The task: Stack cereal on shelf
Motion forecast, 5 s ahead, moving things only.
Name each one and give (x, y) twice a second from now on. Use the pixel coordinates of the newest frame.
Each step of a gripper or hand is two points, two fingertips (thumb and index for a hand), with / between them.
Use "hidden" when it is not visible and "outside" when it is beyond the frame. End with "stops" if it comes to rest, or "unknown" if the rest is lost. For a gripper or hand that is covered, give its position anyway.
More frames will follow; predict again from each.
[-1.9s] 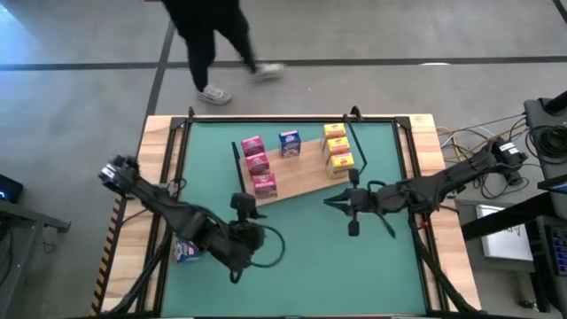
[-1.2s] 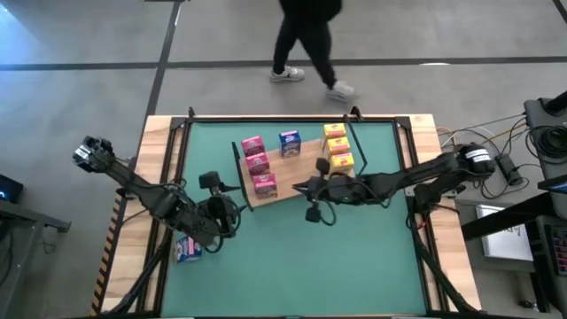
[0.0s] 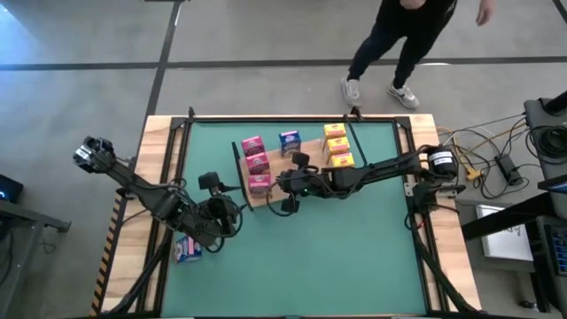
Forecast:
hand on the left: (416, 5)/(409, 8) (389, 6)/(384, 11) outside outside outside outside outside outside outside outside outside
hand on the right: (478, 19)/(479, 25) (462, 11)/(462, 17) outside outside outside outside outside outside outside outside outside
robot's left gripper: (241, 188)/(247, 202) (236, 185)/(242, 200) (236, 185)/(242, 200) (236, 186)/(242, 200) (238, 186)/(244, 201) (238, 186)/(245, 201) (239, 187)/(245, 202) (241, 187)/(248, 201) (256, 188)/(258, 192) (267, 190)/(268, 193) (260, 181)/(267, 198)
robot's right gripper: (277, 177)/(277, 177) (267, 186)/(267, 186) (266, 184)/(266, 184) (269, 182)/(269, 182) (268, 182)/(268, 182) (266, 175)/(266, 174) (268, 178)/(268, 178) (267, 180)/(267, 180) (290, 189)/(290, 189) (312, 198)/(312, 198) (317, 197)/(317, 197)

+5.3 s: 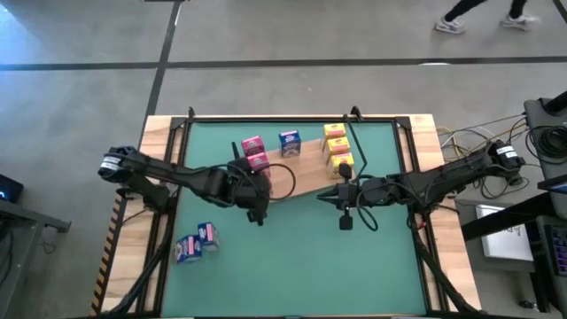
robot's left gripper: (259, 177)/(265, 194) (258, 172)/(265, 187) (260, 179)/(266, 193) (265, 179)/(267, 191) stops

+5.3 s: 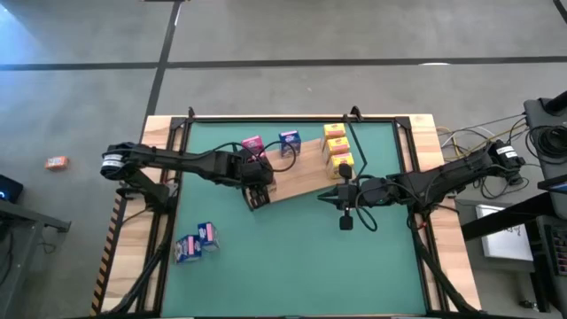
blue cereal box: (208, 237) (208, 237) (208, 237) (208, 237) hidden hidden hidden hidden hidden (243, 243) (275, 231)
hand on the right: outside outside outside outside outside outside (452, 37)/(457, 44) (337, 21)/(342, 28) (265, 26)/(271, 31) (136, 56)/(145, 60) (46, 80)/(50, 91)
robot's left gripper: (260, 174)/(265, 185) (258, 170)/(263, 182) (258, 193)/(260, 207) (225, 211)/(235, 220) (206, 226)/(222, 233) (198, 230)/(217, 234) (196, 232)/(215, 236) (201, 235)/(217, 239) (204, 236)/(214, 239) (211, 240)/(219, 245) (265, 227)/(269, 237)

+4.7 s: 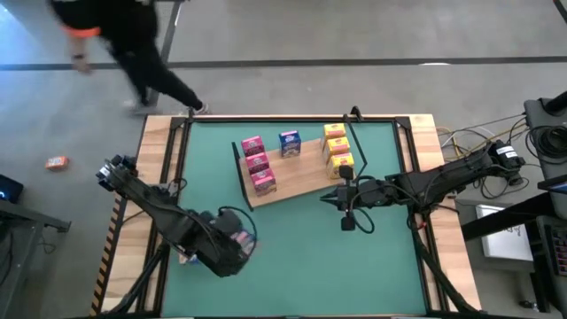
blue cereal box: (243, 243) (286, 227) hidden hidden hidden hidden hidden (295, 162) stops
orange cereal box: (57, 163) (57, 163) (55, 159) (49, 143) hidden hidden hidden hidden hidden hidden hidden
hand on the right: (76, 69)/(86, 73) (41, 99)/(41, 111) (59, 156)/(54, 164) (54, 140)/(48, 150) outside outside outside outside outside outside outside
robot's left gripper: (233, 240)/(239, 247) (279, 219)/(282, 230) (291, 197)/(292, 207) (292, 171)/(293, 180) (291, 161)/(292, 170) (287, 157)/(288, 165) (290, 158)/(291, 166) (289, 158)/(290, 166) (288, 156)/(290, 167) (290, 150)/(292, 164) (294, 179)/(294, 194)
robot's right gripper: (320, 199)/(320, 199) (329, 213)/(329, 213) (339, 231)/(339, 231) (348, 235)/(348, 235) (350, 234)/(350, 234) stops

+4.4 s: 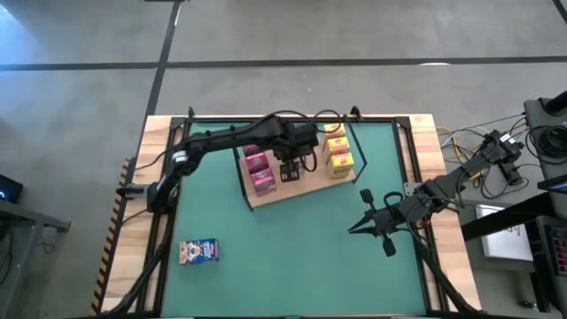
robot's left gripper: (290, 152)/(292, 165) (293, 169)/(294, 183) (280, 212)/(278, 228) (275, 227)/(273, 244) (261, 224)/(261, 240) (225, 220)/(228, 235) (210, 224)/(211, 239) (208, 225)/(209, 239) (196, 228)/(200, 238) (195, 230)/(199, 251) (199, 240)/(202, 260)

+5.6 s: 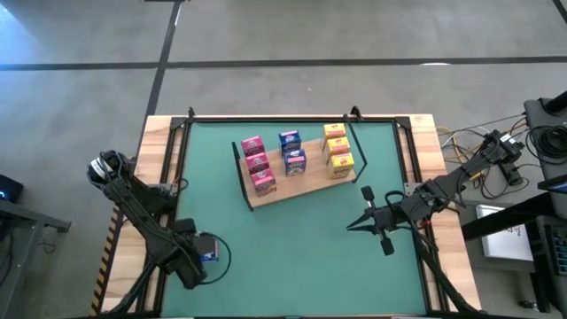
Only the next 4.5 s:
robot's left gripper: (195, 239)/(199, 263) (198, 241)/(200, 263) (200, 239)/(202, 261) (201, 239)/(203, 260) (199, 236)/(202, 258) (199, 235)/(202, 257) (200, 234)/(203, 255) stops

